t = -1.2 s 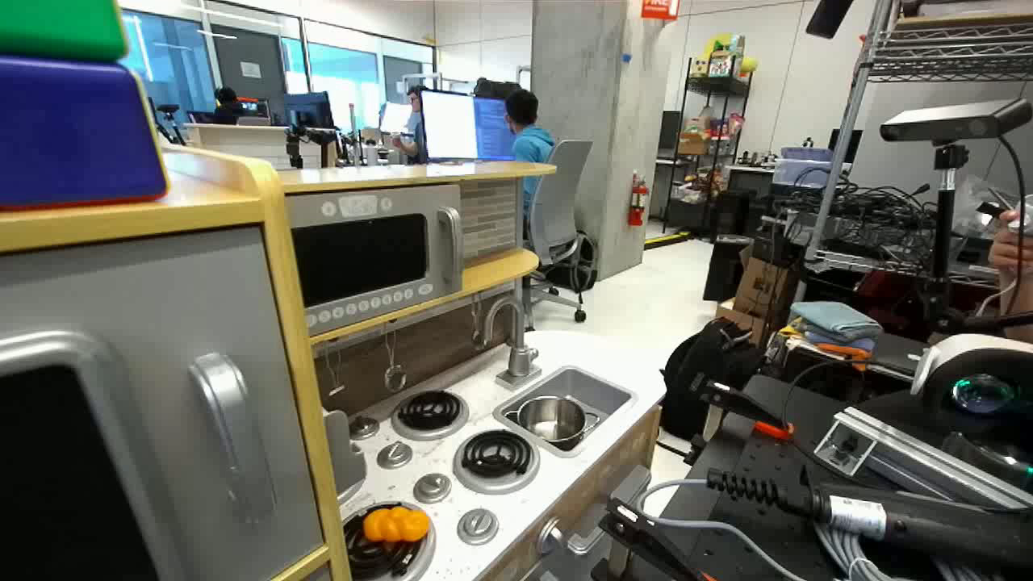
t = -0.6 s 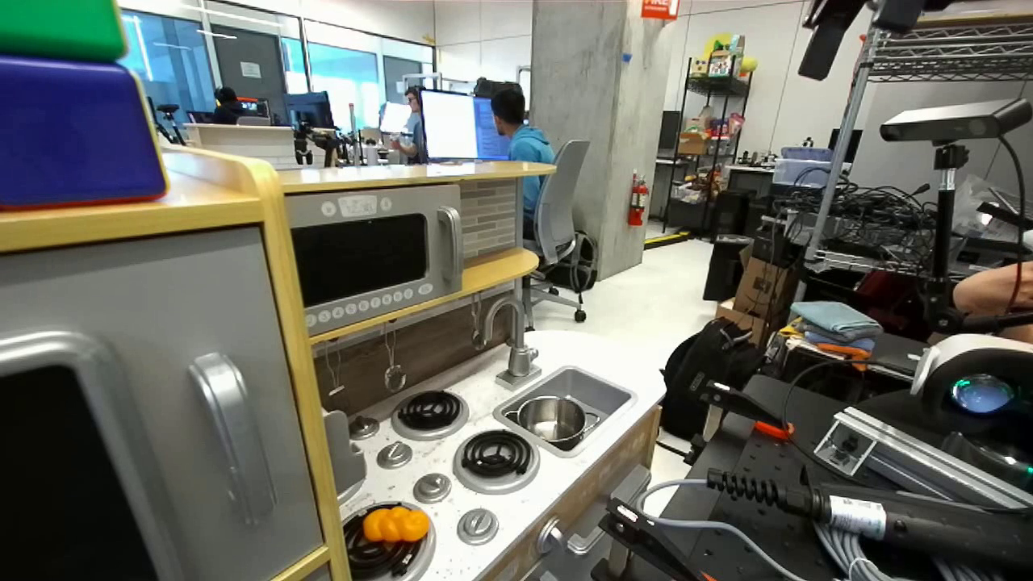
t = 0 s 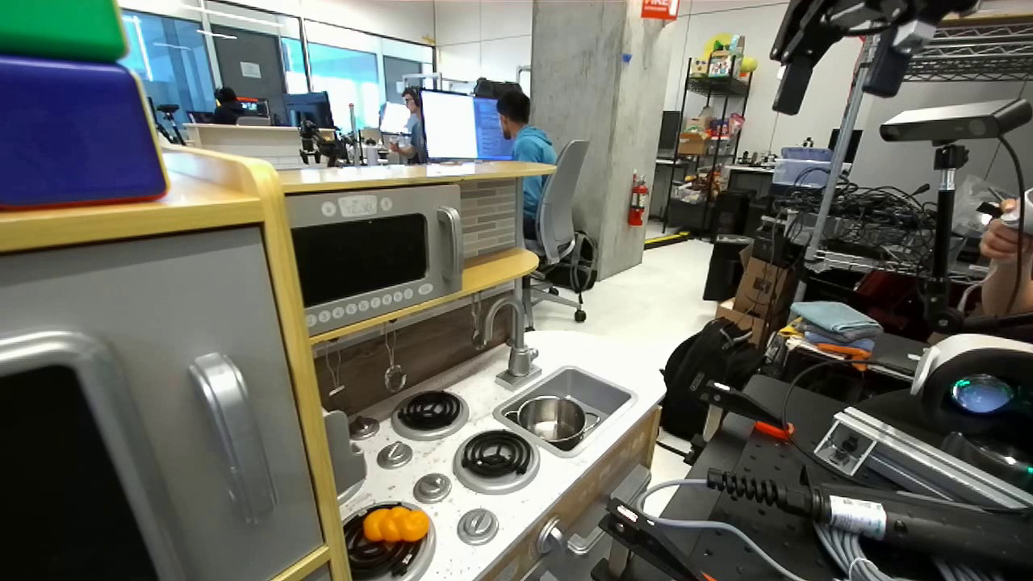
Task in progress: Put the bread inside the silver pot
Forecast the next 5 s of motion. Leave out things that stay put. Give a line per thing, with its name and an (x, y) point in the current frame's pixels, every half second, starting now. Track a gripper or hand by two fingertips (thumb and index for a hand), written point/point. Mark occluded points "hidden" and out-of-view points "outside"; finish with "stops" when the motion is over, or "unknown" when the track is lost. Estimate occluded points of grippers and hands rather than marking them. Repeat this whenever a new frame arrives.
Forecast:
human hand: (1004, 205)/(988, 229) outside (860, 366)/(843, 381) (891, 337)/(874, 351) (975, 263)/(966, 285) (946, 293)/(934, 312) (916, 324)/(902, 339) (880, 362)/(863, 374) (848, 379)/(834, 390) (838, 384)/(824, 395) (839, 379)/(822, 390)
gripper: (789, 112)/(875, 95) (726, 83)/(755, 50) (624, 125)/(598, 127) (606, 264)/(576, 295) (591, 275)/(573, 309) (582, 304)/(589, 335) (582, 312)/(589, 346) (531, 390)/(538, 444) (480, 433)/(467, 489) (445, 453)/(414, 505) (421, 482)/(384, 537)

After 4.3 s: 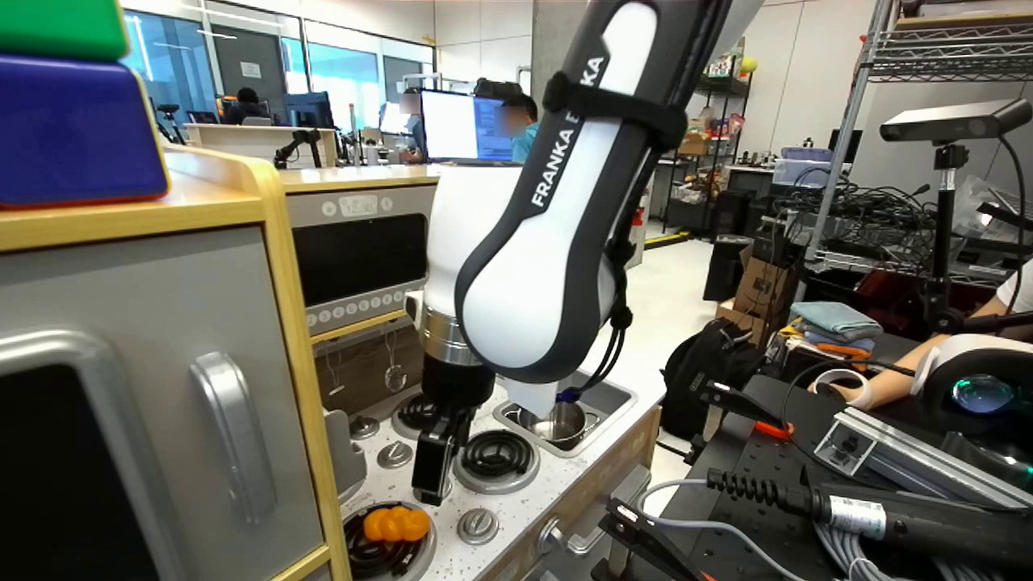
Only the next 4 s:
orange toy bread: (395, 525) (394, 525) (393, 525) (407, 514) (480, 460) (553, 406) (575, 396) (556, 421) (554, 431)
gripper: (458, 444)/(434, 498) (431, 468)/(396, 521) (410, 500)/(380, 544) (402, 502)/(383, 527) (464, 417)/(446, 433) (581, 373)/(563, 380) (584, 377)/(564, 379) (574, 402)/(554, 404) (559, 410)/(539, 413)

